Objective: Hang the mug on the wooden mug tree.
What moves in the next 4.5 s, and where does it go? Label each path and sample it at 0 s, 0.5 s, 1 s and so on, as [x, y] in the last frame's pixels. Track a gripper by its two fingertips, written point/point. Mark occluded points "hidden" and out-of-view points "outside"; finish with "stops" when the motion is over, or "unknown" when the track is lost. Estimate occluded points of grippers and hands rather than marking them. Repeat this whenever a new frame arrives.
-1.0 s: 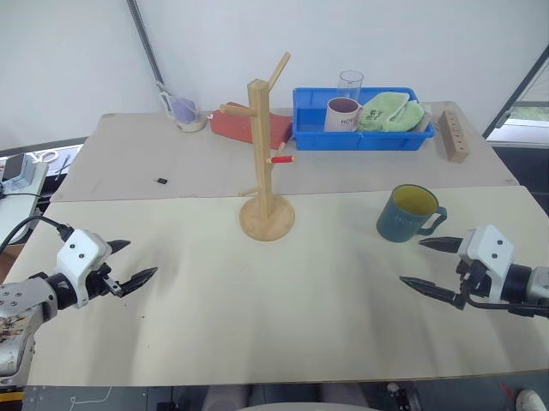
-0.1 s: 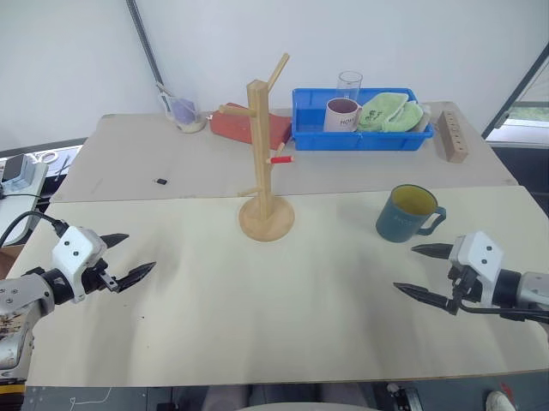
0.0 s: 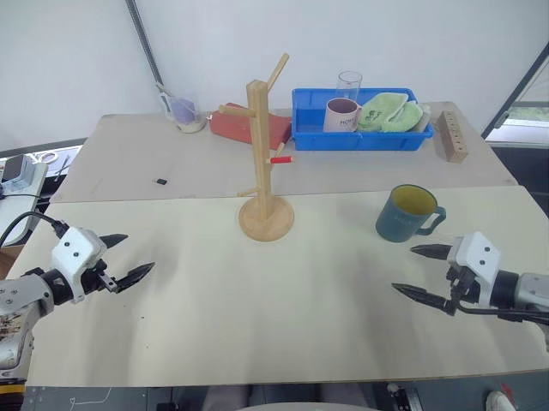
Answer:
teal mug with yellow interior: [408, 213] [408, 213] [408, 213] [408, 213] [408, 213] [401, 216] [335, 196] [307, 191] [288, 185] [277, 189]
left gripper: [128, 235]/[154, 263] [215, 221]/[230, 261] [293, 223]/[298, 271] [299, 227]/[302, 276] [304, 224]/[307, 273] [291, 213]/[298, 260] [241, 203]/[259, 244] [246, 190]/[267, 230] [228, 177]/[251, 215] [228, 180]/[251, 217]
right gripper: [410, 249]/[392, 284] [428, 246]/[395, 271] [461, 238]/[418, 241] [465, 237]/[426, 234] [444, 228]/[427, 221] [426, 224]/[423, 221] [350, 164]/[348, 170] [314, 154]/[313, 159] [289, 145]/[288, 150] [283, 133]/[283, 159]

